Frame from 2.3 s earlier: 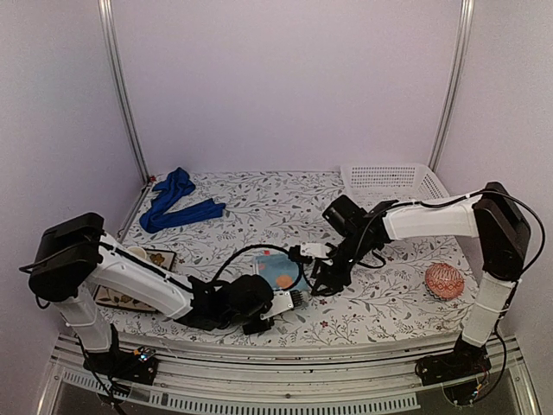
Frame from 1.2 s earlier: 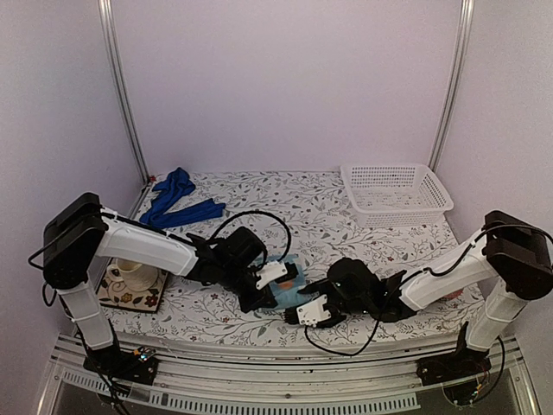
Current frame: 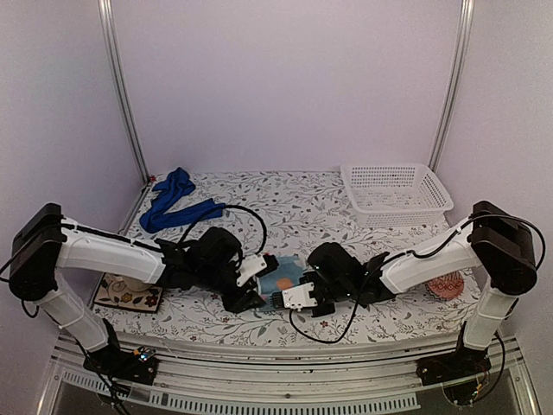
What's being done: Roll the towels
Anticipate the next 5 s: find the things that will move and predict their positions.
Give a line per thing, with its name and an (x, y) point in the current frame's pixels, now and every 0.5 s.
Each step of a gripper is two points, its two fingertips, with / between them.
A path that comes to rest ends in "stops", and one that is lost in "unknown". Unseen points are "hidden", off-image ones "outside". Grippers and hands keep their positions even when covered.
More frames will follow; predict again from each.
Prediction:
robot's left gripper: (257, 289)/(264, 305) (256, 292)/(264, 311) (257, 298)/(262, 320) (265, 301)/(268, 322) (269, 299)/(271, 315) (270, 305)/(270, 308) (268, 302)/(268, 305) (274, 303)/(275, 306) (274, 303)/(275, 305) (275, 303)/(276, 306) (267, 298)/(270, 310)
robot's right gripper: (294, 301)/(294, 298) (297, 303)/(297, 300) (298, 302)/(298, 299) (298, 301)/(298, 298) (298, 300)/(298, 297) (300, 303)/(298, 295) (316, 296)/(314, 274) (317, 305)/(314, 281) (308, 311)/(303, 289) (303, 301)/(300, 289) (298, 296)/(297, 292)

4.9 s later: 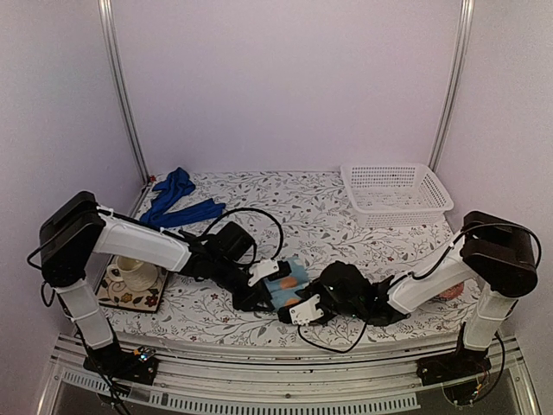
light blue patterned towel: (288, 284) (282, 286) (279, 289) (277, 289) (278, 291) (280, 293) (282, 292) (285, 291) (288, 288) (293, 282) (292, 280)
robot's left gripper: (270, 300)/(272, 309) (257, 284)/(267, 318) (247, 293)/(260, 329) (257, 303)/(266, 332) (260, 302)/(266, 327) (265, 302)/(269, 322) (266, 307)/(267, 314) (270, 310)/(271, 313) (272, 303)/(273, 306) (278, 298)/(278, 301) (278, 297)/(278, 299)
robot's right gripper: (299, 296)/(298, 292) (297, 298)/(296, 294) (295, 304)/(294, 300) (293, 305)/(292, 302) (296, 309)/(295, 307) (297, 310)/(296, 308) (298, 311)/(297, 308) (310, 312)/(305, 295) (317, 289)/(316, 263) (314, 299)/(310, 274) (306, 301)/(301, 282)

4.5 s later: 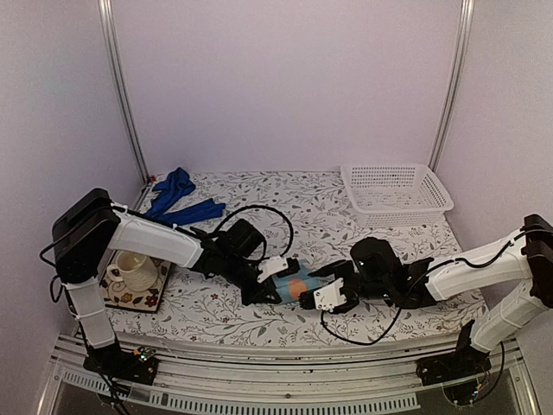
robot's left gripper: (278, 298)/(278, 301) (278, 297)/(278, 299) (275, 295)/(277, 301) (253, 289)/(260, 308) (252, 283)/(260, 309) (260, 293)/(264, 317) (266, 289)/(270, 314) (271, 287)/(274, 311) (271, 292)/(272, 302) (272, 295)/(272, 299) (273, 290)/(274, 295)
robot's right gripper: (314, 300)/(309, 276) (305, 300)/(301, 282) (299, 291)/(298, 286) (293, 289)/(292, 285) (290, 290)/(288, 286) (291, 292)/(289, 289) (293, 294)/(291, 290) (293, 294)/(291, 291) (293, 293)/(291, 290) (306, 291)/(301, 276) (320, 285)/(318, 264)

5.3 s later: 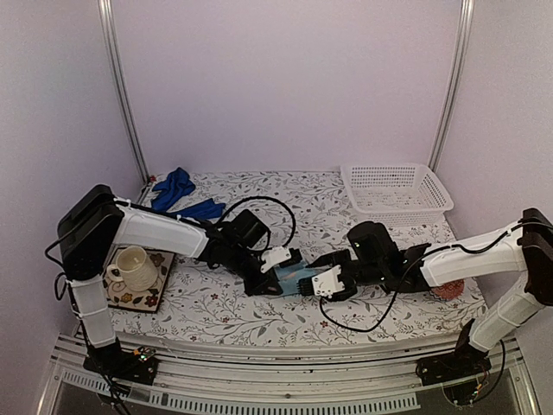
light blue patterned towel: (292, 278) (295, 276) (293, 275) (289, 278) (288, 278) (289, 278) (290, 287) (290, 291) (291, 291) (292, 287) (304, 272)
robot's left gripper: (278, 287)/(280, 293) (281, 286)/(283, 290) (280, 284)/(282, 290) (256, 268)/(268, 294) (256, 264)/(273, 286) (267, 277)/(280, 291) (266, 273)/(281, 287) (273, 282)/(285, 295) (280, 291)/(285, 296) (285, 292)/(286, 294) (293, 273)/(295, 274)
robot's right gripper: (312, 290)/(307, 267) (303, 291)/(298, 274) (296, 280)/(295, 276) (293, 279)/(292, 275) (295, 285)/(293, 281) (295, 286)/(294, 282) (299, 289)/(297, 286) (299, 292)/(297, 288) (298, 292)/(296, 289) (303, 287)/(294, 266) (314, 242)/(331, 214)

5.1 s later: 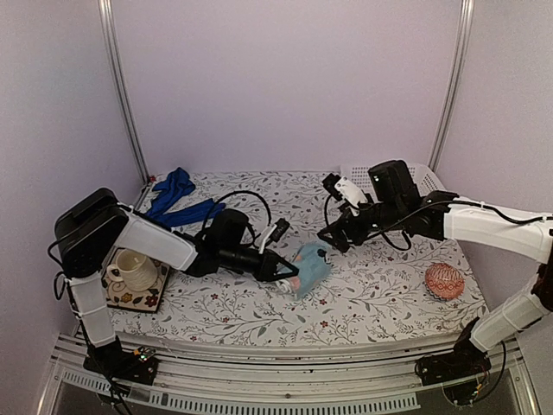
light blue patterned towel: (306, 269) (307, 260) (309, 256) (311, 256) (312, 257) (313, 257) (312, 256) (322, 236) (365, 156) (380, 173) (395, 192)
robot's left gripper: (295, 271)/(297, 273) (297, 264)/(299, 266) (303, 256)/(306, 257) (305, 258)/(308, 259) (307, 261)/(310, 262) (311, 262)/(313, 263) (307, 260)/(309, 260) (293, 242)/(306, 247) (284, 241)/(303, 249) (270, 255)/(292, 266) (263, 262)/(285, 276)
robot's right gripper: (318, 236)/(339, 212) (325, 265)/(347, 261) (313, 255)/(335, 264) (305, 259)/(326, 271) (301, 251)/(317, 262) (300, 251)/(310, 258) (301, 251)/(305, 254) (314, 231)/(316, 232) (359, 150)/(363, 151) (376, 165)/(381, 166) (392, 188)/(396, 188)

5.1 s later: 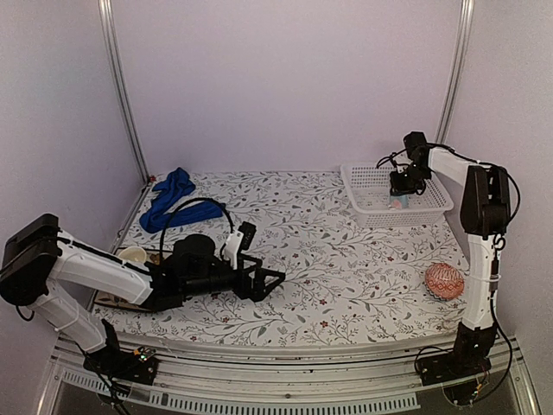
light blue patterned towel: (398, 195) (403, 210) (384, 196) (374, 210) (371, 215) stops
white plastic basket: (396, 195) (403, 208) stops
robot's left gripper: (263, 263)/(285, 277) (264, 265)/(285, 280) (268, 267)/(287, 283) (273, 274)/(291, 290) (280, 273)/(297, 289) (280, 275)/(297, 291) (280, 275)/(297, 291) (280, 275)/(297, 291) (280, 275)/(297, 291) (270, 245)/(292, 261) (215, 191)/(247, 193)
robot's right gripper: (392, 193)/(397, 192) (400, 218)/(404, 217) (373, 196)/(375, 197) (363, 214)/(365, 215) (364, 224)/(367, 226) (362, 219)/(372, 221) (365, 219)/(380, 220) (369, 214)/(387, 214) (372, 208)/(388, 207) (372, 186)/(396, 183) (374, 188)/(399, 185)

